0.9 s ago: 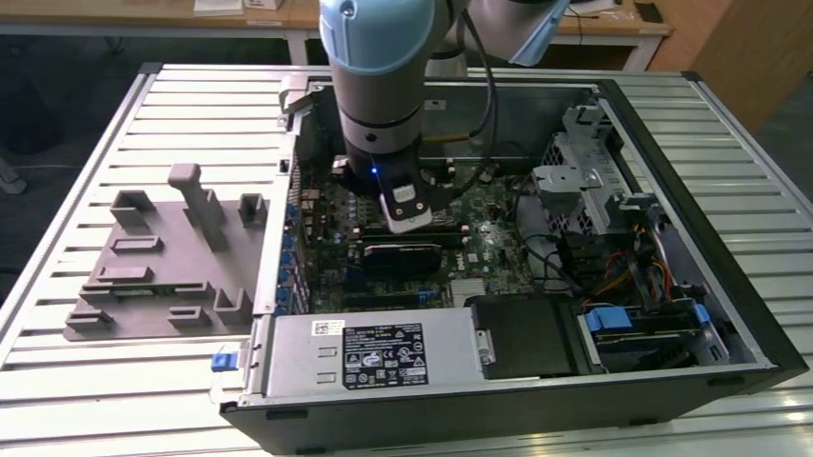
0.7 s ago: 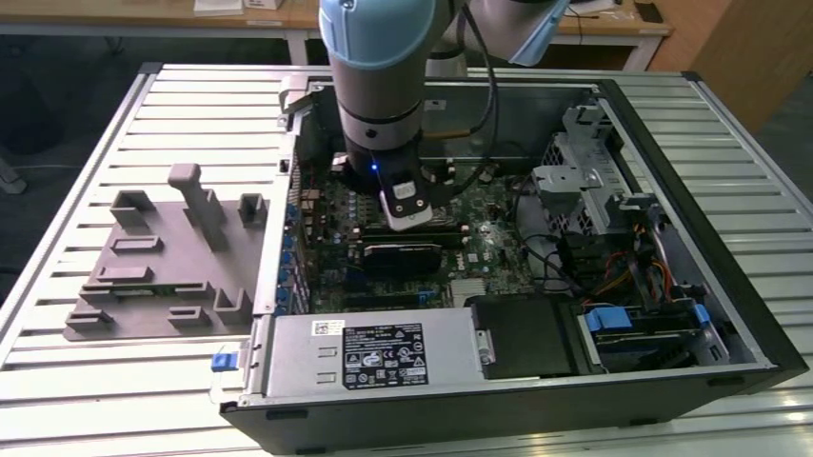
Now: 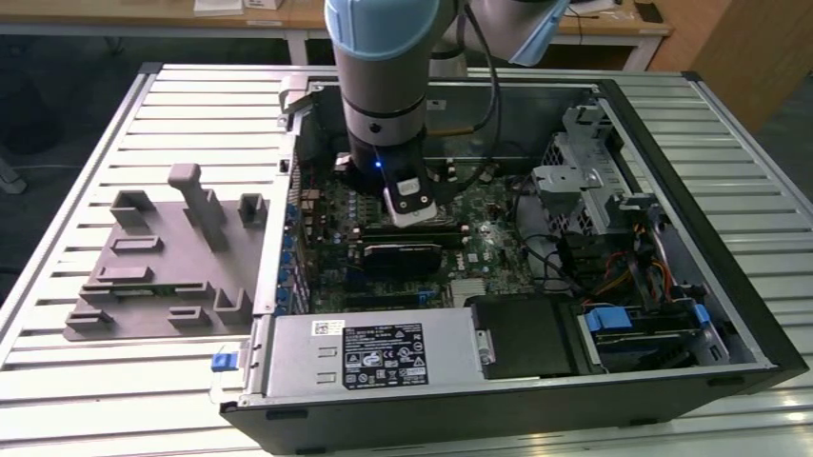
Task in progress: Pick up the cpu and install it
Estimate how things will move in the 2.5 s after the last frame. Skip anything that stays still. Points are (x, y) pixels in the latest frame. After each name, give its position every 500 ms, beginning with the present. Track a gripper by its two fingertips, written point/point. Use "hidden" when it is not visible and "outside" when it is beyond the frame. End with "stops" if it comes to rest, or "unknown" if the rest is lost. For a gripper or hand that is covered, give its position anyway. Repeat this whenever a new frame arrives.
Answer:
gripper: (389, 213)/(389, 212) (396, 212)/(395, 212) (402, 211)/(401, 211) (406, 207)/(405, 207) (410, 206)/(409, 206) (413, 203)/(412, 202)

